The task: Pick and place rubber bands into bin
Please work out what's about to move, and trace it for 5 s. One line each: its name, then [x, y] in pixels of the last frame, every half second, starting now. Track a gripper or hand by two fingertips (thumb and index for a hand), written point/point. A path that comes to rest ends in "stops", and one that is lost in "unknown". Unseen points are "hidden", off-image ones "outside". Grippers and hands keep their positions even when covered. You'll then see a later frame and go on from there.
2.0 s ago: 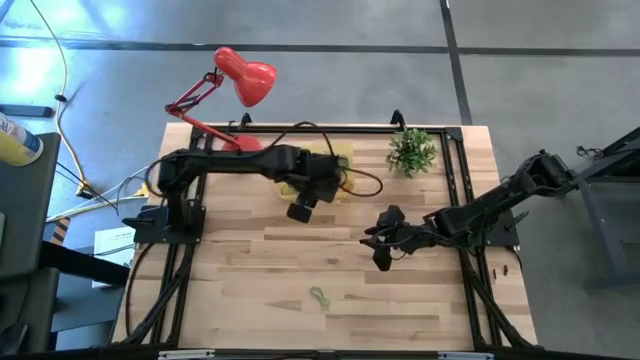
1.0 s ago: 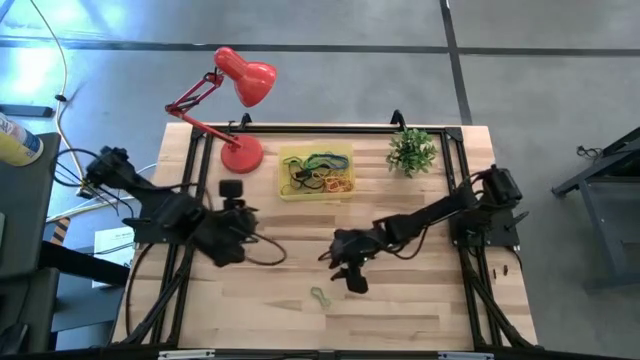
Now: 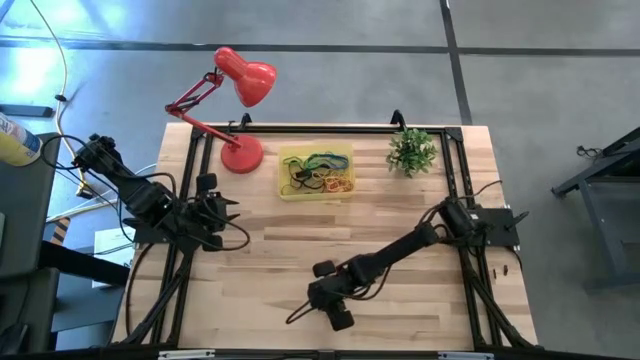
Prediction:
robot's left gripper: [239, 204]/[240, 214] [239, 204]/[240, 214] [239, 203]/[240, 213] [239, 203]/[240, 212] [241, 200]/[243, 210] [242, 200]/[243, 209] [242, 197]/[243, 207] [242, 197]/[244, 206] [242, 198]/[244, 207] [250, 206]/[251, 216] [279, 204]/[280, 214]
robot's right gripper: [323, 310]/[320, 301] [335, 310]/[332, 301] [334, 303]/[333, 301] [326, 275]/[326, 275] [313, 208]/[313, 208] [306, 161]/[306, 161] [299, 159]/[299, 159] [296, 160]/[297, 158] [293, 167]/[297, 159] [291, 162]/[294, 154] [322, 150]/[325, 136]

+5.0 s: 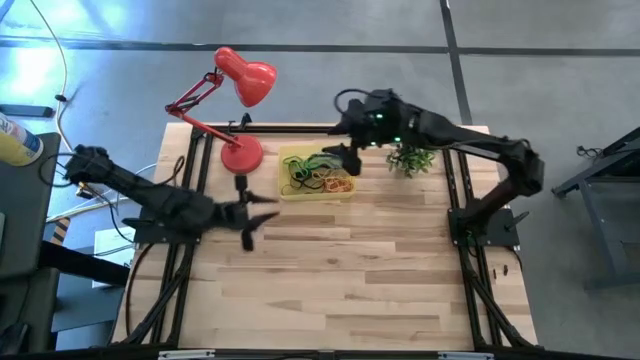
robot's left gripper: [279, 204]/[280, 214] [268, 178]/[271, 187] [241, 171]/[244, 179] [232, 168]/[236, 176] [235, 175]/[238, 183] [250, 185]/[252, 193] [255, 198]/[256, 207] [255, 199]/[256, 208] [255, 199]/[256, 208] [256, 204]/[256, 213] [256, 207]/[255, 216]
robot's right gripper: [322, 150]/[325, 136] [376, 161]/[379, 147] [393, 180]/[396, 168] [404, 187]/[404, 176] [403, 194]/[405, 184] [404, 195]/[406, 185] [402, 208]/[402, 198] [401, 216]/[400, 203] stops

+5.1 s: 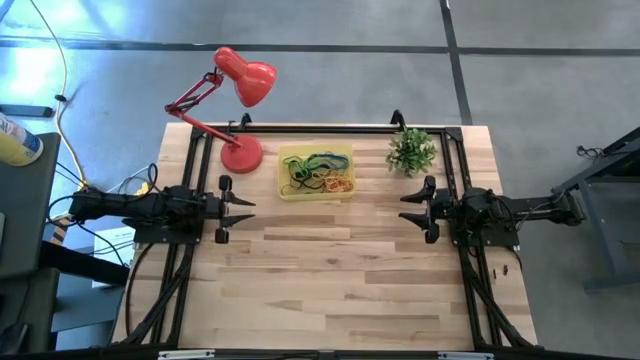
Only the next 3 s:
human hand: outside outside [0, 324]/[15, 319] [0, 325]/[15, 320] [0, 334]/[9, 327] [0, 341]/[4, 335] [0, 343]/[3, 337]

